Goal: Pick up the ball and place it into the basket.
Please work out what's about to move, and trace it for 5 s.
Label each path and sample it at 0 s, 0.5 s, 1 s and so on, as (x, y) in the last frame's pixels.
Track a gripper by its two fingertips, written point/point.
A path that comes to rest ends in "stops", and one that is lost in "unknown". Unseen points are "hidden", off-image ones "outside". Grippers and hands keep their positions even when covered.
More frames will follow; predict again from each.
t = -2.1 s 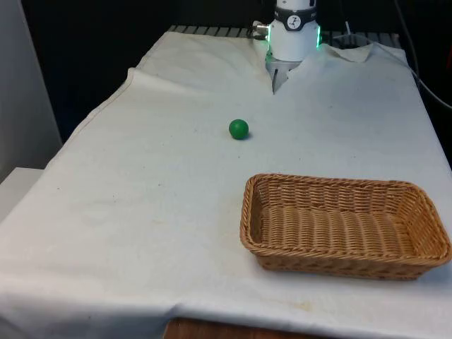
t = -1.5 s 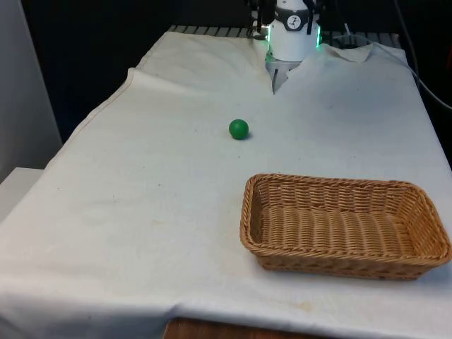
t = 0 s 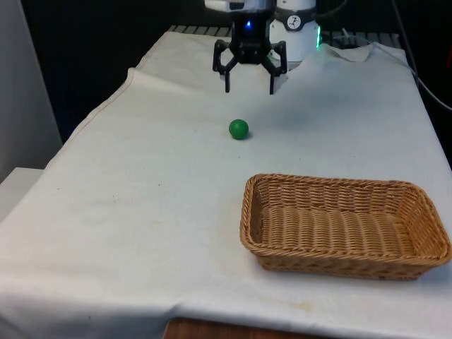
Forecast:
green ball: (239, 129) (239, 129) (239, 129) (239, 129) (239, 129) (238, 126) (241, 117) (248, 105) (258, 93) (269, 75) (280, 56)
black two-finger gripper: (227, 92)/(271, 94) (220, 104)/(262, 106) (215, 112)/(257, 116) (214, 121)/(256, 126) (217, 130)/(254, 135) (224, 133)/(249, 137) (232, 127)/(250, 129) (239, 117)/(257, 119) (249, 106)/(267, 107) (259, 90)/(279, 90) (270, 71)/(291, 71)

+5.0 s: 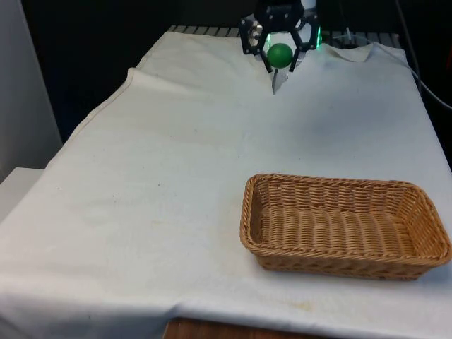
green ball: (280, 56) (295, 55) (311, 55) (324, 68) (333, 101) (334, 138) (335, 175) (335, 203) (332, 206) stops
black two-finger gripper: (270, 71)/(291, 71) (284, 72)/(307, 72) (299, 72)/(322, 72) (311, 86)/(335, 86) (319, 119)/(344, 119) (320, 154)/(345, 155) (321, 189)/(346, 191) (319, 215)/(348, 217) (306, 215)/(358, 219) (305, 205)/(365, 209) (310, 182)/(372, 184)

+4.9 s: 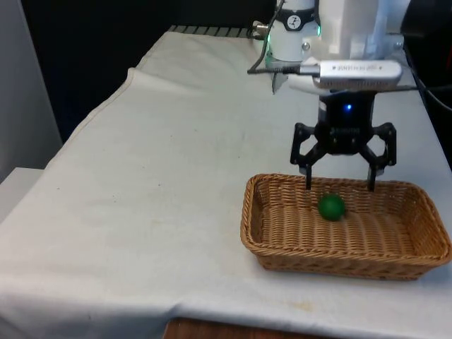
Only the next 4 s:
black two-finger gripper: (309, 189)/(371, 191) (314, 157)/(379, 156) (319, 118)/(385, 114) (321, 78)/(387, 73) (320, 44)/(387, 38) (316, 19)/(383, 16) (308, 8)/(373, 8) (290, 12)/(352, 13) (273, 16)/(330, 18)

